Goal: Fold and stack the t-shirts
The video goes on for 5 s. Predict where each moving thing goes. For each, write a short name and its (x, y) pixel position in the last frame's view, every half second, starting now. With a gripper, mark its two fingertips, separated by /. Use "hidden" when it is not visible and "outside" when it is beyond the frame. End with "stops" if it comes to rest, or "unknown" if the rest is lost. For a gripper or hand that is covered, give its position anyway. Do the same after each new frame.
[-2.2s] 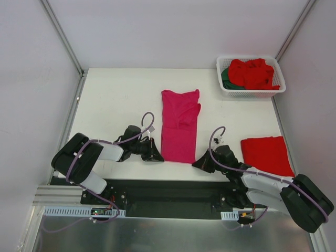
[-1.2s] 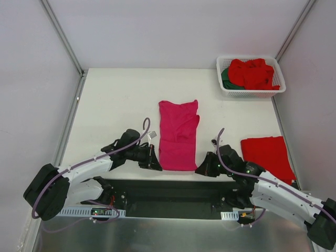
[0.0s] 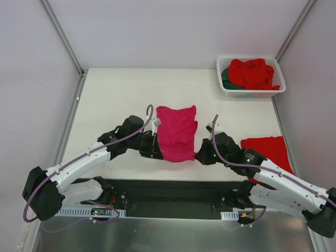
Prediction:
pink t-shirt: (176, 134) (176, 131) (175, 130) (175, 128) (175, 126) (175, 125) (176, 122) (177, 117) (178, 115) (179, 112) (179, 111)
left gripper: (164, 158)/(163, 159) (162, 142)/(161, 143) (162, 132)/(161, 133) (162, 125)/(161, 126) (162, 118)/(161, 119) (164, 112)/(163, 113) (166, 106)/(165, 107) (166, 101)/(165, 102) (166, 100)/(165, 101) (165, 99)/(164, 100) (165, 101)/(158, 103)
right gripper: (194, 157)/(195, 158) (196, 143)/(197, 144) (195, 136)/(196, 137) (193, 125)/(194, 126) (193, 118)/(194, 119) (193, 112)/(194, 113) (193, 107)/(194, 108) (193, 100)/(194, 102) (193, 99)/(194, 100) (192, 96)/(193, 97) (192, 96)/(197, 98)

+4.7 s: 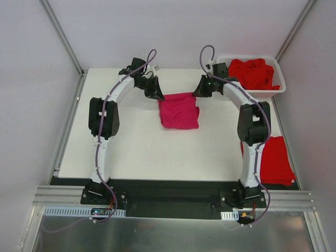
pink t-shirt: (179, 111) (179, 110) (178, 110) (178, 110) (178, 110) (177, 108) (173, 115) (169, 124) (167, 129) stops
left gripper: (165, 99)/(164, 100) (165, 101)/(155, 105) (161, 103)/(146, 107) (153, 106)/(136, 108) (151, 115)/(133, 117) (150, 117)/(132, 119) (149, 118)/(131, 120) (147, 118)/(129, 121) (145, 120)/(127, 123) (143, 122)/(125, 124) (135, 123)/(117, 128)
right gripper: (192, 94)/(193, 96) (192, 96)/(200, 100) (185, 95)/(197, 98) (172, 96)/(183, 93) (171, 112)/(181, 106) (169, 113)/(178, 107) (167, 118)/(179, 113) (164, 124)/(180, 122) (170, 123)/(185, 115) (176, 129)/(181, 118) (173, 132)/(176, 121)

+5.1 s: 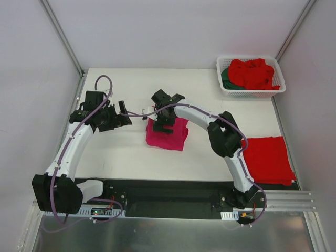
pink t-shirt: (167, 129) (163, 130) (163, 132) (167, 138) (168, 138) (170, 136) (173, 135) (175, 134) stops
left gripper: (132, 124)/(114, 129) (128, 127)/(109, 133) (130, 127)/(112, 133) (136, 126)/(119, 131) (141, 125)/(123, 129) (149, 125)/(132, 127) (154, 125)/(137, 126) (156, 123)/(139, 124) (157, 120)/(139, 121) (147, 120)/(129, 122) (134, 121)/(116, 125)
right gripper: (172, 132)/(174, 121) (168, 134)/(170, 123) (166, 136)/(172, 125) (168, 139)/(179, 127) (170, 138)/(182, 127) (177, 136)/(191, 126) (182, 134)/(198, 126) (184, 134)/(200, 127) (185, 134)/(202, 127) (181, 135)/(197, 128) (175, 137)/(190, 128)

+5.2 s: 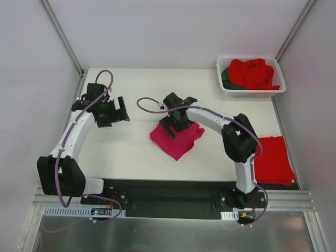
pink t-shirt: (177, 134) (177, 134) (177, 134) (177, 134) (182, 132) (190, 129) stops
right gripper: (173, 138)/(187, 128) (171, 138)/(181, 127) (173, 140)/(182, 128) (172, 139)/(183, 128) (174, 134)/(190, 128) (182, 129)/(200, 127) (185, 126)/(204, 125) (189, 116)/(202, 112) (192, 117)/(206, 112) (192, 118)/(207, 114) (196, 118)/(207, 115)

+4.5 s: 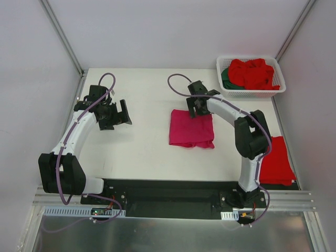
right gripper: (192, 118)/(207, 114) (196, 118)/(207, 115) (200, 118)/(207, 117) (204, 119)/(207, 118) (205, 119)/(208, 118) (194, 112)/(197, 112) (181, 113)/(184, 113) (174, 112)/(177, 111) (175, 116)/(178, 115) (177, 118)/(180, 117) (179, 121)/(181, 120)

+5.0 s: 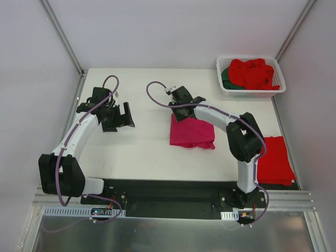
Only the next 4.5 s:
right gripper: (179, 121)/(182, 120) (185, 132)/(188, 131) (191, 144)/(193, 143) (193, 147)/(195, 146) (193, 147)/(196, 147) (194, 148)/(197, 148) (193, 146)/(196, 146) (192, 144)/(194, 143) (191, 152)/(193, 151) (188, 159)/(191, 157)

